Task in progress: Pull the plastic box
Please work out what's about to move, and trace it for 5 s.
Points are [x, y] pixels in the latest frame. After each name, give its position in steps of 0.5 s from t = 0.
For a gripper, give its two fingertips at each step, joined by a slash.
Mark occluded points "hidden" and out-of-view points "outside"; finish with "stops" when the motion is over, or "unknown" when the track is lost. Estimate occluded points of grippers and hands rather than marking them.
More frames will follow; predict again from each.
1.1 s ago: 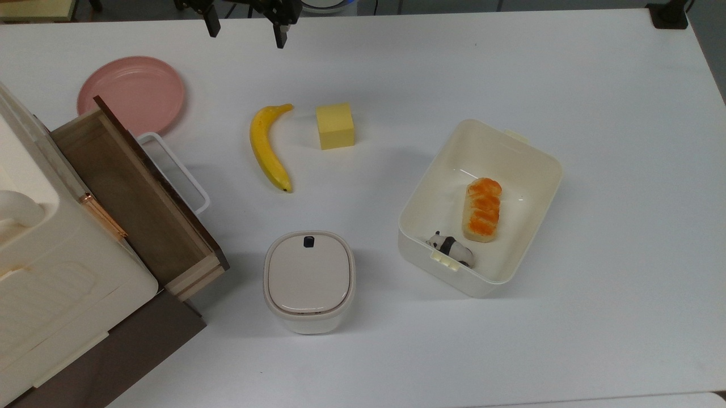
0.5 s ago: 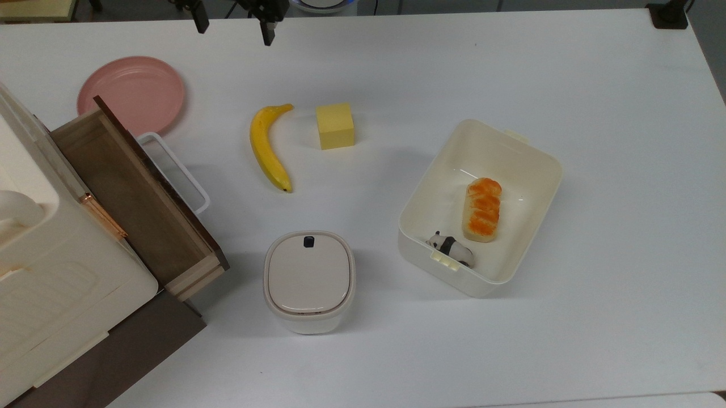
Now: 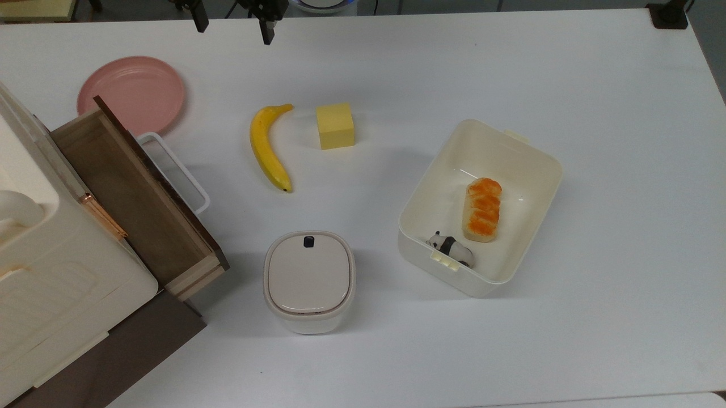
gripper: [208, 30]/[267, 41] [213, 31]/[272, 41] [219, 36]/[281, 37] [251, 55]/[307, 31] [327, 71]/[369, 35] [410, 118]/[444, 78] [439, 164]/[464, 124] [446, 180]/[467, 140] [450, 195]/[468, 155] [441, 197]/[460, 159] [429, 194]/[449, 156]

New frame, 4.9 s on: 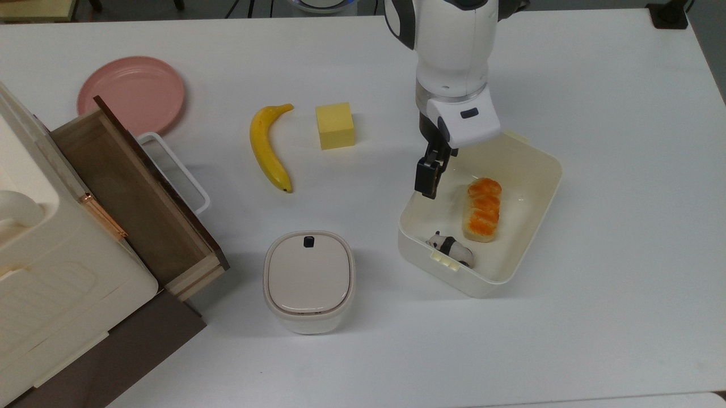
cream plastic box: [480, 207] [465, 197] [443, 190] [429, 186] stops
orange-topped bread loaf: [482, 210] [468, 199] [449, 192] [437, 189] stops
small panda toy: [451, 249] [439, 240] [419, 232] [404, 228] stops
gripper: [432, 196]/[452, 158] [414, 178]/[437, 140] [391, 175]/[416, 138] [374, 168]/[401, 132] [364, 158]/[392, 123] [330, 136]/[369, 105] [253, 67]/[312, 52] [220, 52]/[282, 56] [213, 47]/[276, 53] [252, 51]/[317, 53] [245, 43]/[310, 45]

